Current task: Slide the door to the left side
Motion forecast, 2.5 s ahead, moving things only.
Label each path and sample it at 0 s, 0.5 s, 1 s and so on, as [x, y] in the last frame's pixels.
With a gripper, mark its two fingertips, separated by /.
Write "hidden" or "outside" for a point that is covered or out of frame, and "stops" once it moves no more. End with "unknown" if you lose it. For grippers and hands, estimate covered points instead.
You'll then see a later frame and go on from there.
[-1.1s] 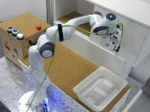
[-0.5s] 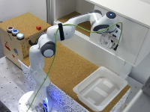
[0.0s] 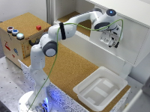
white sliding cabinet door: [116, 34] [116, 33] [116, 33] [113, 32] [107, 29] [103, 27]
gripper: [116, 40]/[107, 36] [115, 40]/[108, 36] [113, 39]/[110, 37] [110, 37]/[108, 36] [104, 34]/[102, 33] [99, 32]/[97, 30]

